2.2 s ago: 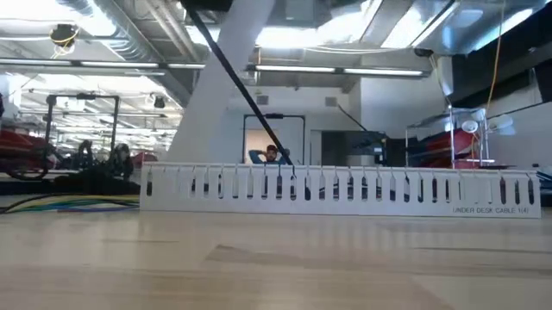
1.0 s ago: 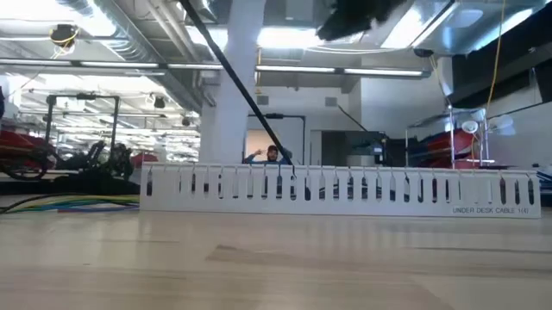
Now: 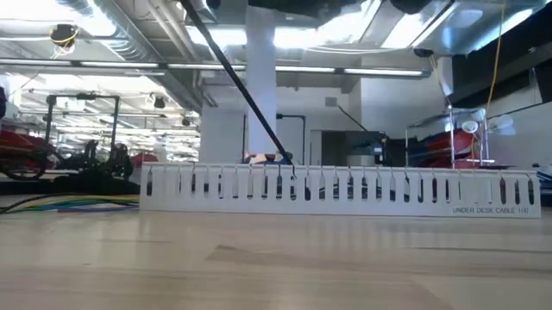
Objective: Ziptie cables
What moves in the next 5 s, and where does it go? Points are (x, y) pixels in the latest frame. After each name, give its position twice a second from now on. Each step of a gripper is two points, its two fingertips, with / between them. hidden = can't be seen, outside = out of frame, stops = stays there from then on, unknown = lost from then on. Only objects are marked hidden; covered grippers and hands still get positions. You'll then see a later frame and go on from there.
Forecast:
white slotted cable duct: (340, 189) (340, 189) (340, 189) (340, 189) (340, 189) (340, 189) (340, 189) (340, 189) (340, 189) (330, 189) (279, 189)
long white duct cover: (261, 79) (270, 85) (279, 90) (284, 91) (290, 92) (296, 87) (305, 56) (372, 34) (454, 50) (423, 60) (423, 59)
black zip tie: (241, 86) (241, 86) (241, 86) (241, 86) (241, 86) (241, 86) (241, 86) (241, 86) (241, 86) (228, 87) (163, 92)
black zip tie: (363, 128) (363, 128) (363, 128) (363, 128) (363, 128) (364, 128) (368, 124) (393, 102) (417, 81) (416, 90) (376, 88)
left gripper: outside outside outside outside outside outside (190, 47)/(194, 40) (195, 61)/(201, 54) (230, 102)/(235, 95) (246, 159)/(251, 154) (189, 166)/(198, 162)
right gripper: (250, 3)/(274, 12) (251, 12)/(277, 16) (252, 22)/(280, 21) (253, 25)/(282, 23) (254, 28)/(283, 24) (255, 30)/(285, 26) outside outside (355, 32)/(369, 17) (389, 75)/(378, 70) (389, 76)/(377, 71)

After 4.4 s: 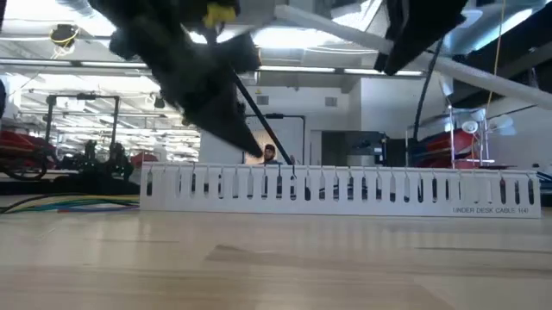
white slotted cable duct: (340, 189) (289, 189) (238, 188) (208, 188) stops
long white duct cover: (423, 60) (423, 60) (423, 59) (430, 73) (447, 110) (462, 139) (463, 138) (447, 133) (420, 130) (417, 149) (420, 174)
black zip tie: (241, 86) (176, 91) (112, 97) (73, 99) stops
black zip tie: (424, 90) (384, 89) (343, 87) (313, 94) (297, 115) (284, 131) (284, 134) (284, 137) (283, 133) stops
left gripper: (258, 158)/(262, 152) (200, 164)/(208, 160) (142, 171)/(155, 168) (140, 158)/(152, 152) (220, 117)/(226, 102) (292, 94)/(294, 74) (325, 140)/(333, 128) (331, 162)/(341, 150) (291, 151)/(298, 145) (275, 154)/(281, 149) (266, 160)/(271, 156)
right gripper: (389, 75)/(378, 70) (389, 76)/(377, 70) (390, 76)/(376, 71) (411, 94)/(392, 89) (463, 136)/(432, 131) (505, 171)/(463, 165) (501, 171)/(461, 165) (483, 166)/(446, 161) (454, 167)/(425, 165) (478, 193)/(434, 188) (516, 226)/(451, 216)

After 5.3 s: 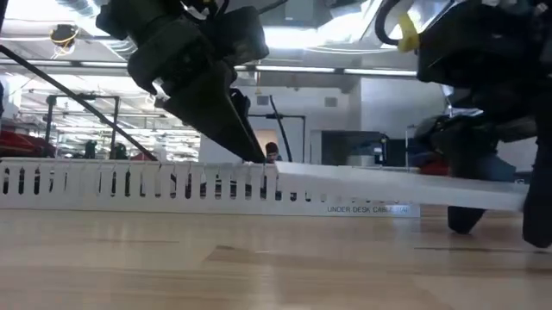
white slotted cable duct: (208, 188) (208, 188) (207, 188) (205, 187) (203, 187) (203, 187) (201, 187) (194, 186) (188, 185) stops
long white duct cover: (423, 189) (427, 212) (431, 230) (431, 230) (432, 230) (439, 215) (457, 153) hidden hidden hidden (526, 254)
black zip tie: (73, 96) (73, 96) (73, 96) (73, 94) (73, 93) (73, 93) (76, 92) (89, 86) (103, 80) stops
black zip tie: (283, 132) (283, 132) (283, 132) (281, 133) (279, 133) (279, 133) (277, 134) (268, 134) (258, 134) stops
left gripper: (260, 164)/(266, 160) (258, 162)/(264, 157) (255, 160)/(262, 155) (247, 159)/(254, 153) (241, 158)/(249, 151) (251, 152)/(259, 143) (285, 131)/(293, 114) (290, 139)/(296, 119) (294, 146)/(299, 125) (283, 142)/(290, 130) (280, 138)/(279, 105)
right gripper: (538, 246)/(461, 232) (459, 221)/(402, 211) (391, 204)/(352, 196) (369, 223)/(341, 207) (352, 238)/(332, 215) (361, 218)/(341, 197) (393, 138)/(379, 124) (432, 133)/(418, 117) (471, 127)/(458, 109) (537, 173)/(535, 163) (544, 224)/(533, 211)

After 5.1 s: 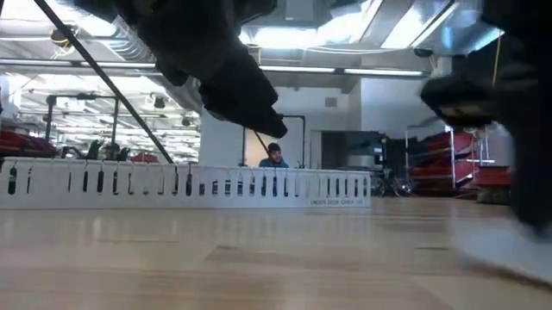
long white duct cover: (526, 254) (448, 116) (444, 119) (427, 108) (423, 101) (417, 80) (414, 68) (414, 71) (414, 73) (414, 80) (414, 87)
left gripper: (280, 138)/(277, 98) (316, 74)/(302, 110) (336, 45)/(317, 92) (334, 65)/(309, 83) (326, 77)/(302, 73) (312, 53)/(294, 46) (303, 38)/(288, 29) (302, 36)/(287, 27) (300, 33)/(285, 25) (302, 38)/(287, 29) (285, 57)/(268, 49)
right gripper: (542, 234)/(528, 220) (384, 82)/(381, 69) (378, 80)/(376, 66) (358, 65)/(357, 52) (379, 33)/(375, 24) (366, 23)/(370, 35) (345, 18)/(351, 47) (313, 18)/(310, 61) (293, 21)/(288, 71) (292, 30)/(288, 74) (303, 52)/(295, 85)

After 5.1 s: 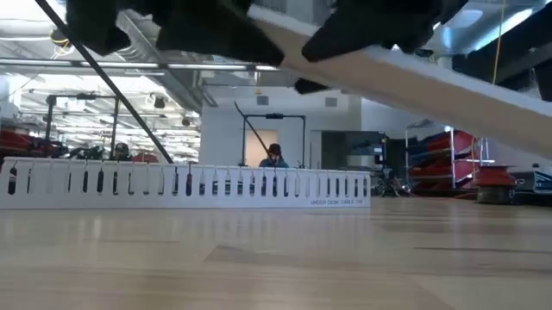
white slotted cable duct: (186, 185) (186, 185) (186, 185) (183, 185) (167, 184) (160, 187) (160, 188) (162, 188) (134, 185) stops
long white duct cover: (414, 88) (422, 96) (429, 103) (436, 109) (439, 108) (443, 108) stops
black zip tie: (105, 78) (105, 78) (105, 78) (95, 86) (45, 126) (21, 124) (17, 121) (17, 121) (21, 128) stops
black zip tie: (256, 134) (256, 134) (256, 134) (253, 132) (235, 118) (237, 120) (238, 121) (236, 122) (216, 126) stops
left gripper: (280, 62)/(263, 53) (267, 103)/(258, 95) (254, 143)/(253, 136) (230, 179)/(236, 170) (159, 193)/(167, 172) (157, 136)/(181, 134) (283, 135)/(288, 129) (279, 167)/(294, 162) (245, 174)/(262, 165) (261, 164)/(274, 163) (269, 163)/(275, 156)
right gripper: (306, 57)/(297, 88) (317, 80)/(306, 98) (328, 103)/(316, 109) (338, 122)/(324, 117) (341, 122)/(327, 117) (348, 125)/(334, 120) (353, 127)/(339, 122) (354, 127)/(341, 123) stops

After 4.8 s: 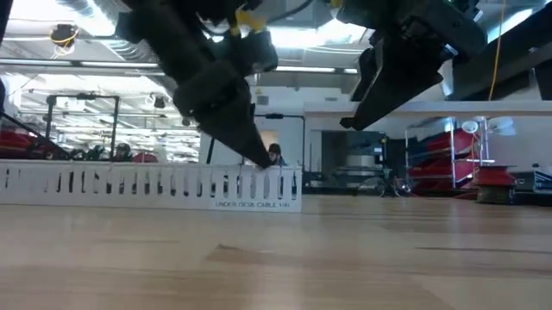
long white duct cover: (448, 109) (448, 109) (448, 109) (448, 109) (443, 128) (437, 147) (434, 157) (433, 164) (431, 172) (428, 177) (425, 183)
left gripper: (266, 168)/(272, 164) (275, 156)/(281, 146) (268, 168)/(276, 156) (260, 180)/(270, 167) (268, 186)/(272, 172) (275, 192)/(274, 177) stops
right gripper: (357, 129)/(342, 123) (358, 130)/(342, 124) (358, 130)/(343, 124) (359, 130)/(343, 124) (343, 152)/(332, 143) (327, 174)/(320, 162) (325, 179)/(318, 167) (326, 180)/(319, 170) (326, 182)/(319, 172) (320, 187)/(311, 178) (313, 192)/(304, 183)

